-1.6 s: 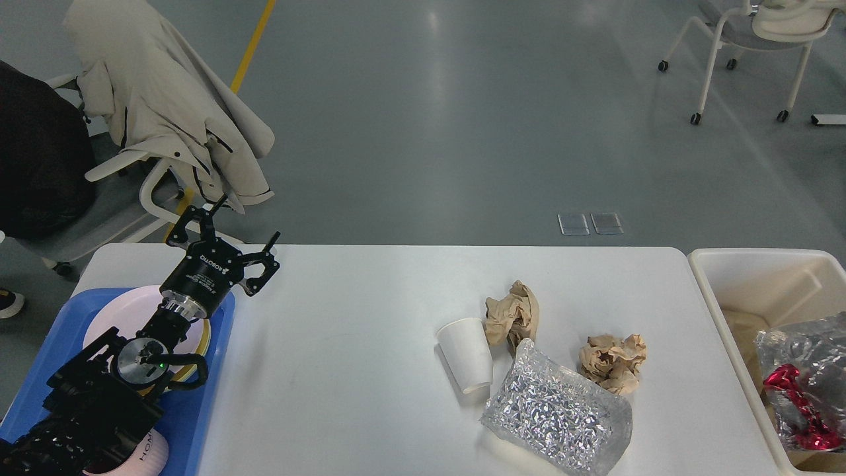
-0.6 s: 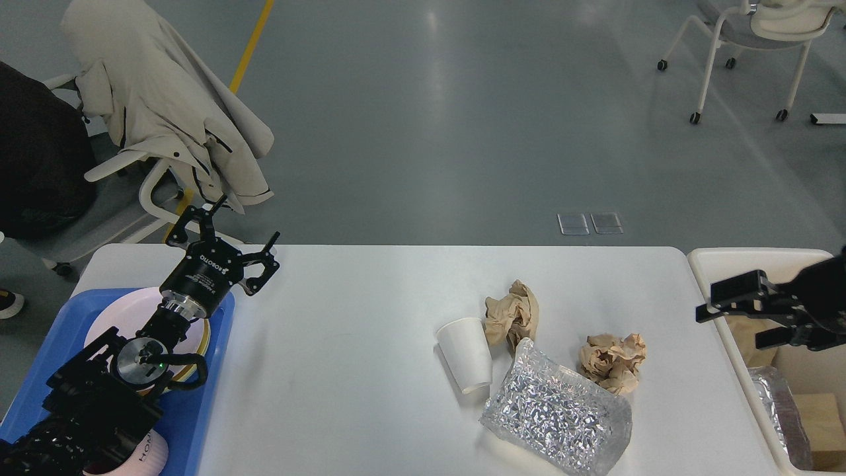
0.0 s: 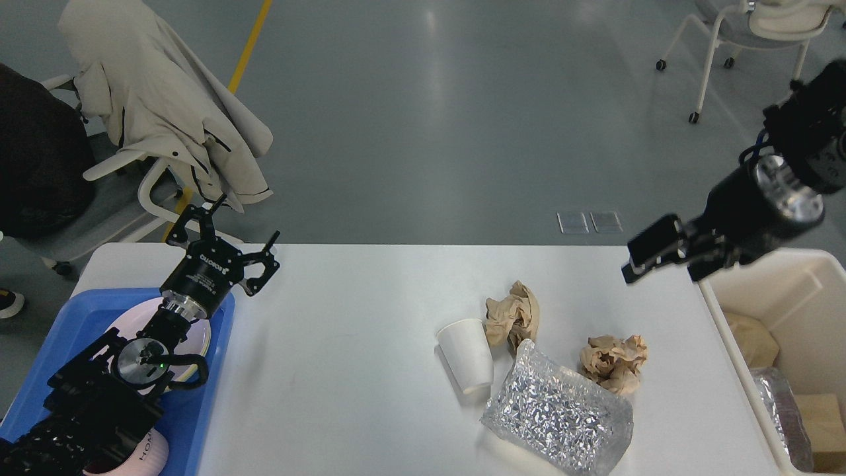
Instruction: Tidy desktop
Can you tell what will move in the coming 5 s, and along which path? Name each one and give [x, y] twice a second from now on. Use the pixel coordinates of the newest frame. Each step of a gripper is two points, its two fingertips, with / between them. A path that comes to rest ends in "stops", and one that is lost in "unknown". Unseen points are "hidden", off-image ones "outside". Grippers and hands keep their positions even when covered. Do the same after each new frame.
silver foil bag: [556, 411] [558, 412] [559, 412] [564, 405] [593, 293] [693, 152] [809, 295] [793, 333] [778, 354] [767, 372] [767, 372]
robot's right gripper: [628, 255]/[690, 251] [611, 405]/[669, 415] [626, 455]/[626, 455] [618, 444]/[618, 444] [648, 291]/[648, 291] [792, 152]/[792, 152] outside [841, 357]/outside [838, 231]/outside [669, 165]/[742, 158] [622, 314]/[676, 316]

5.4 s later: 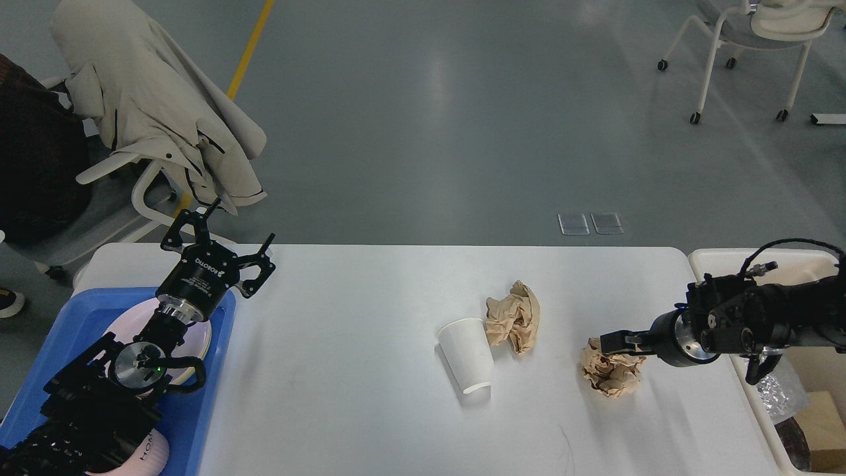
crumpled brown paper ball: [613, 364] [606, 361] [635, 286] [721, 186] [792, 220] [794, 376] [782, 382] [772, 393] stops
robot's right gripper: [605, 348]/[654, 350] [604, 357]/[612, 359] [625, 344]/[625, 344] [719, 133]/[719, 133] outside [801, 364]/[805, 365] [768, 350]/[829, 358] [647, 278]/[704, 287] [564, 199]/[632, 196] [522, 249]/[572, 251] [506, 286]/[551, 297]

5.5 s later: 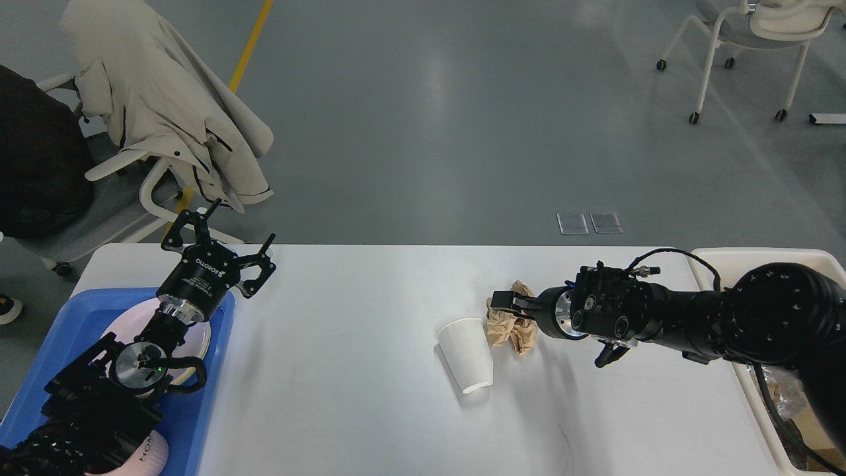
crumpled brown paper wad: [513, 317] [519, 312] [557, 255] [657, 96] [806, 187] [838, 306] [822, 357] [805, 408] [793, 424] stops
robot's right gripper: [498, 302]/[541, 316] [520, 312]/[520, 312] [569, 265]/[569, 265] [669, 93]/[669, 93] [819, 178]/[819, 178] [819, 342]/outside [813, 348]/outside [758, 253]/[820, 252] [513, 244]/[578, 228] [473, 349]/[526, 339] [448, 360]/[497, 353]

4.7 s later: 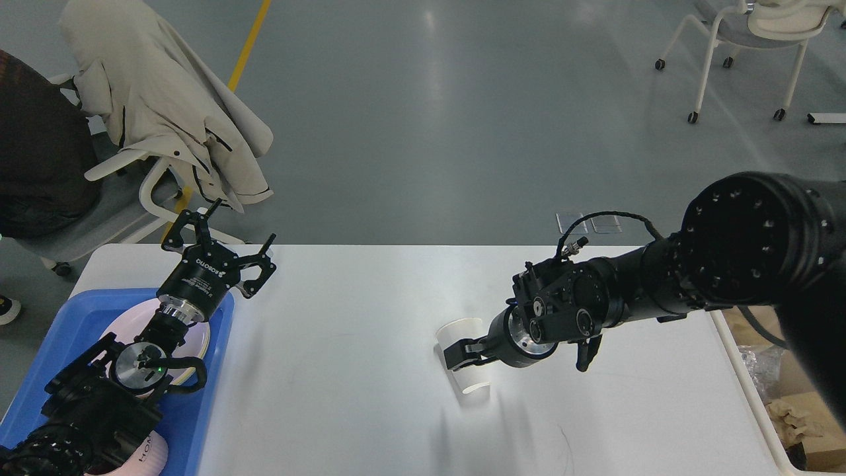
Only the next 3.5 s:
white paper cup: [465, 354] [465, 353] [475, 348] [550, 298] [716, 162] hidden hidden [759, 385]
robot's right gripper: [455, 361]/[506, 353] [448, 354]/[496, 349] [469, 357]/[469, 357] [543, 326]/[543, 326] [710, 178]/[710, 178] outside [790, 366]/outside [794, 206]/[845, 234]

